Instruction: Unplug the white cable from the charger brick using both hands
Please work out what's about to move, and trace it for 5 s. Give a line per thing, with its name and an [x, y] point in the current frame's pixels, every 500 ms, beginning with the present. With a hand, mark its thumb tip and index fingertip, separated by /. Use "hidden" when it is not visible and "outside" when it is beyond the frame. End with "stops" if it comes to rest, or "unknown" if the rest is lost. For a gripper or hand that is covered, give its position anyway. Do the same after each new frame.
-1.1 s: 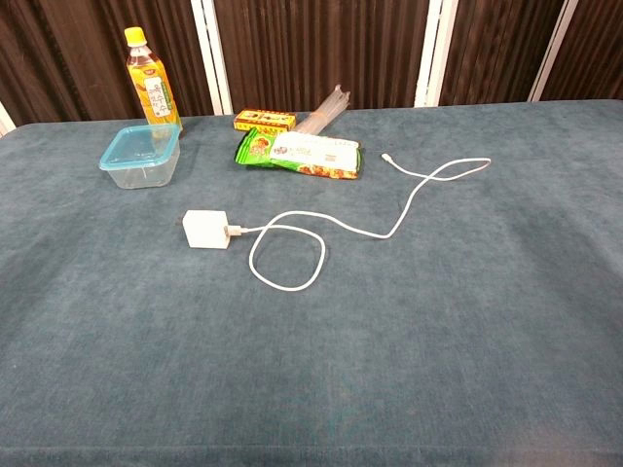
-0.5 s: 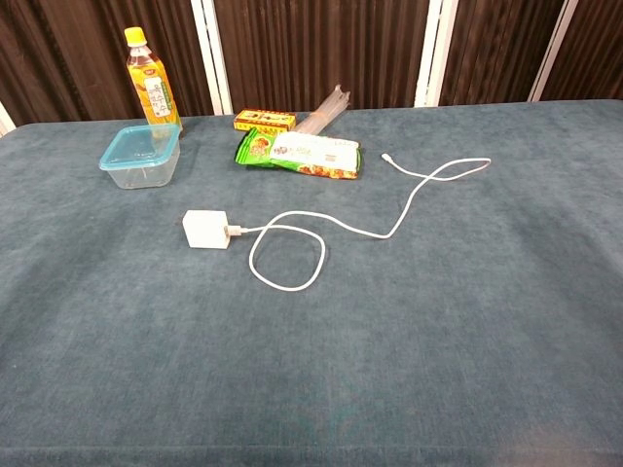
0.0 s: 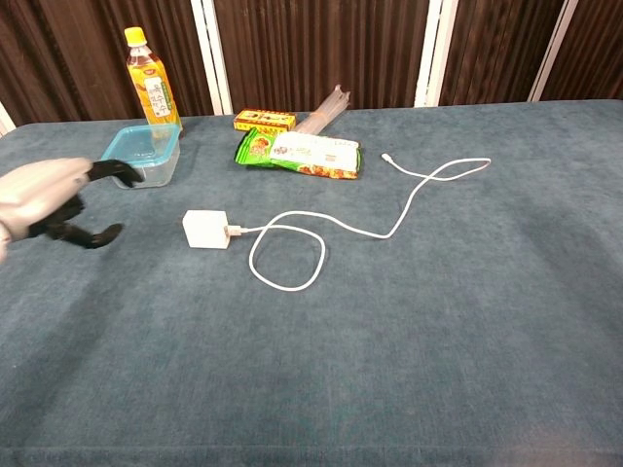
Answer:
white charger brick: [206, 230] [206, 230] [206, 230] [207, 227] [213, 217] [223, 199] [233, 184] [240, 183] [241, 181] [238, 178] [235, 173]
white USB cable: [350, 224] [350, 224] [350, 224] [351, 223] [355, 220] [361, 214] [368, 206] [372, 206] [374, 207] [373, 206] [374, 198]
left robot hand: [121, 227]/[141, 180] [175, 238]/[194, 198] [193, 245]/[208, 211] [210, 241]/[218, 208] [219, 230]/[223, 195] [229, 213]/[233, 175] [240, 199]/[241, 158] [246, 198]/[247, 156] [248, 196]/[249, 154] [246, 195]/[247, 152] [243, 188]/[243, 146]
right robot hand: outside outside outside outside outside [451, 194]/[421, 117] [308, 185]/[302, 160] [281, 182]/[281, 166] [271, 180]/[274, 166] [266, 177]/[271, 163] [264, 168]/[269, 154]

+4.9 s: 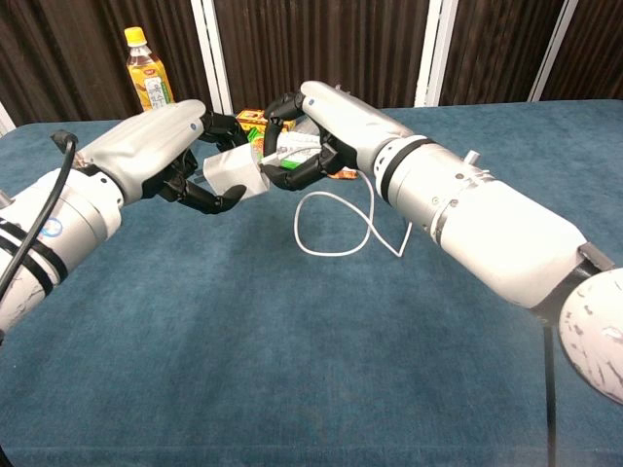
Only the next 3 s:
white charger brick: [236, 173] [235, 170] [223, 170] [183, 186] [165, 231] [178, 243] [178, 243]
white USB cable: [374, 198] [373, 198] [378, 207] [390, 214] [399, 218] [392, 216] [392, 216]
left robot hand: [243, 189]/[243, 146] [242, 186]/[243, 143] [230, 186]/[231, 144] [188, 200]/[192, 161] [166, 239]/[174, 207] [146, 224]/[167, 194] [78, 178]/[105, 126]
right robot hand: [264, 168]/[269, 155] [262, 165]/[268, 151] [288, 160]/[295, 148] [350, 177]/[356, 167] [401, 213]/[393, 190] [428, 194]/[400, 120] [536, 188]/[490, 83]

